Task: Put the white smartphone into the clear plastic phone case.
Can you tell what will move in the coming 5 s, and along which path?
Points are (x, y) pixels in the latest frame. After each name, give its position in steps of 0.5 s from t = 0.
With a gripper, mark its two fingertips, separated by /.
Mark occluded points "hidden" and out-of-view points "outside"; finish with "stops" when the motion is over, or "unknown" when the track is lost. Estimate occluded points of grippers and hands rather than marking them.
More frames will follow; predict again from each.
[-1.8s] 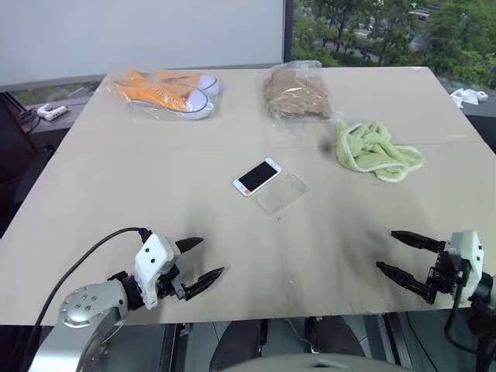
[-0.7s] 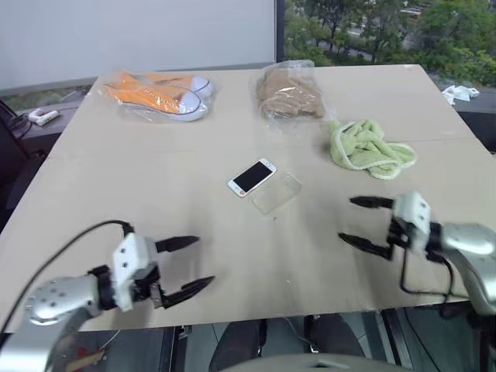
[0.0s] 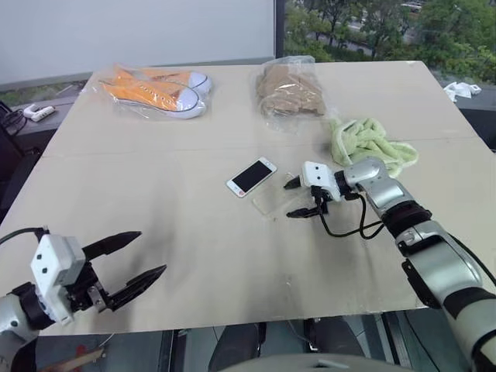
clear plastic phone case: (276, 195) (296, 206) (310, 215) (315, 220) (314, 223) (308, 235) stops
left gripper: (142, 232)/(167, 266) (155, 234)/(175, 270) (181, 236)/(194, 276) (202, 236)/(208, 279) (199, 234)/(206, 276) (197, 235)/(204, 277) (196, 230)/(204, 271) (203, 210)/(216, 246) (233, 167)/(254, 188) (241, 168)/(260, 189) (242, 173)/(260, 194)
right gripper: (284, 187)/(286, 215) (300, 209)/(301, 220) (310, 222)/(310, 229) (315, 221)/(315, 241) (315, 222)/(313, 248) (308, 246)/(309, 254) (309, 239)/(312, 261) (313, 226)/(317, 266) (327, 222)/(319, 263) (335, 217)/(323, 257) (338, 209)/(323, 247)

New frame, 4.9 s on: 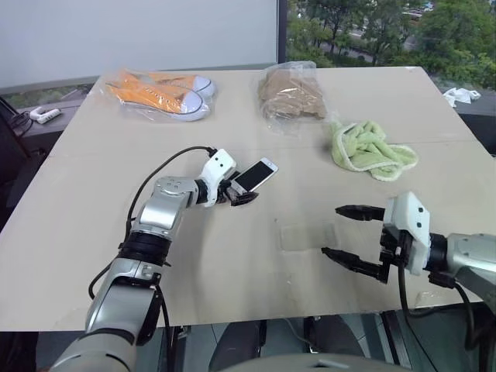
white smartphone: (253, 177) (266, 183) (279, 190) (310, 212) (320, 227) (321, 233) stops
left gripper: (239, 172)/(259, 193) (251, 179)/(267, 200) (263, 185)/(274, 208) (293, 204)/(302, 231) (304, 217)/(311, 245) (304, 220)/(310, 252) (286, 215)/(291, 251) (272, 215)/(277, 252) (273, 222)/(276, 249) (276, 229)/(278, 243) (281, 237)/(281, 239)
right gripper: (335, 210)/(321, 249) (349, 205)/(331, 240) (362, 199)/(342, 230) (378, 219)/(361, 255) (385, 226)/(368, 265) (379, 224)/(363, 264) (365, 218)/(349, 257) (338, 222)/(332, 239) (322, 227)/(322, 231) (317, 229)/(317, 232) (311, 231)/(311, 234)

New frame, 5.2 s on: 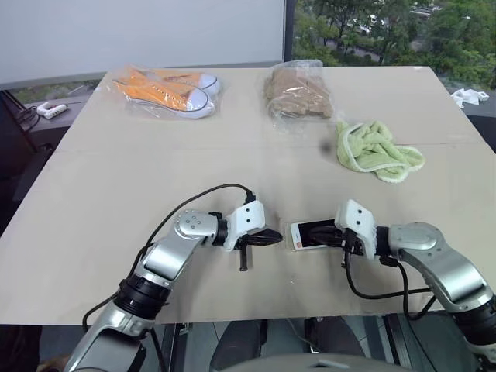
left gripper: (283, 236)/(283, 239) (284, 236)/(284, 238) (282, 236)/(282, 239) (284, 237)/(284, 239) (287, 237)/(287, 239) (298, 234)/(298, 236) (301, 233)/(301, 236) (291, 231)/(291, 233) (281, 228)/(281, 230) (280, 230)/(280, 233) (277, 237)/(277, 239)
right gripper: (308, 232)/(308, 235) (306, 230)/(306, 233) (302, 231)/(302, 234) (299, 231)/(299, 234) (297, 232)/(297, 235) (295, 232)/(295, 235) (299, 232)/(299, 235) (303, 224)/(303, 227) (307, 216)/(307, 219) (337, 218)/(335, 250) (345, 219)/(347, 255)

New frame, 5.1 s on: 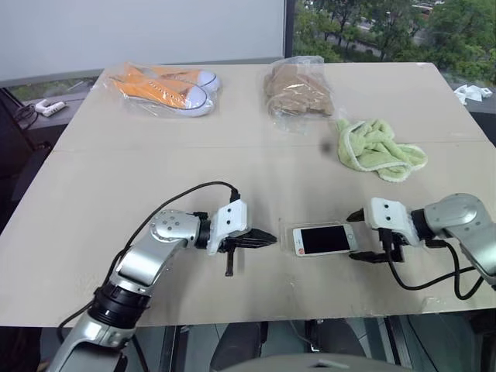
white smartphone: (325, 239) (317, 268) (316, 268) (315, 268) (314, 268) (314, 268) (313, 270) (312, 271) (302, 249) (308, 226) (317, 230)
left gripper: (277, 239)/(277, 241) (270, 242)/(270, 244) (269, 242)/(269, 244) (270, 237)/(270, 239) (273, 232)/(273, 235) (272, 231)/(272, 233) (273, 230)/(273, 232) (274, 229)/(274, 231) (273, 228)/(273, 231) (271, 227)/(271, 229) (270, 226)/(270, 229)
right gripper: (346, 220)/(349, 255) (344, 237)/(345, 241) (343, 211)/(347, 243) (320, 224)/(347, 257) (313, 232)/(346, 253) (302, 237)/(338, 258) (302, 243)/(335, 261) (302, 250)/(332, 263) (302, 227)/(321, 255) (314, 210)/(322, 241) (325, 212)/(331, 244)

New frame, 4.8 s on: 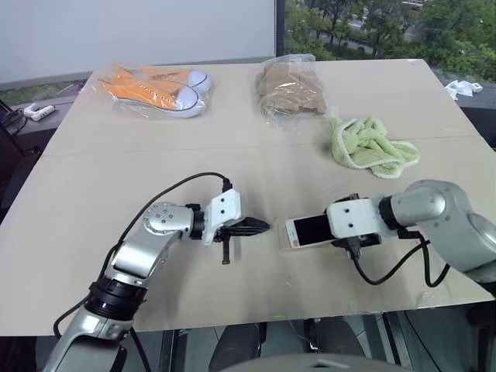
white smartphone: (317, 229) (318, 230) (319, 232) (320, 234) (320, 236) (322, 241) (326, 244) (322, 245) (311, 246) stops
clear plastic phone case: (308, 236) (308, 236) (309, 236) (310, 238) (311, 240) (312, 242) (314, 243) (313, 244) (310, 246) stops
left gripper: (270, 225)/(270, 227) (269, 229)/(269, 231) (270, 228)/(270, 230) (284, 232)/(284, 235) (297, 237)/(297, 239) (302, 243)/(302, 245) (303, 242)/(303, 245) (302, 241)/(302, 244) (302, 240)/(302, 243) (294, 217)/(294, 219) (284, 224)/(284, 227)
right gripper: (325, 212)/(332, 243) (325, 212)/(329, 245) (326, 214)/(331, 246) (325, 216)/(332, 249) (324, 218)/(332, 251) (328, 218)/(334, 255) (350, 230)/(352, 256) (366, 249)/(366, 253) (341, 248)/(341, 252) (343, 249)/(343, 253) (347, 252)/(347, 256)

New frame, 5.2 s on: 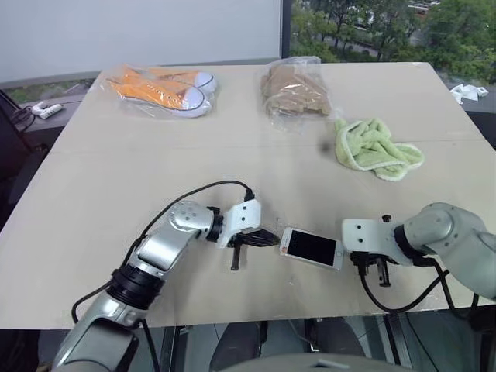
white smartphone: (312, 248) (305, 243) (298, 227) (302, 221) (303, 220) (301, 220) (302, 220) (304, 221) stops
clear plastic phone case: (311, 249) (304, 244) (298, 228) (302, 222) (303, 221) (301, 221) (302, 221) stops
left gripper: (280, 239)/(280, 242) (273, 245)/(273, 247) (275, 246)/(275, 249) (270, 223)/(270, 226) (282, 224)/(282, 226) (286, 224)/(286, 226) (289, 226)/(289, 228) (288, 226)/(288, 228) (285, 225)/(285, 227) stops
right gripper: (349, 254)/(349, 258) (332, 246)/(332, 250) (322, 217)/(323, 221) (335, 219)/(335, 222) (327, 206)/(319, 220) (320, 203)/(309, 221) (314, 208)/(313, 212) (319, 207)/(319, 210) (321, 210)/(320, 213) stops

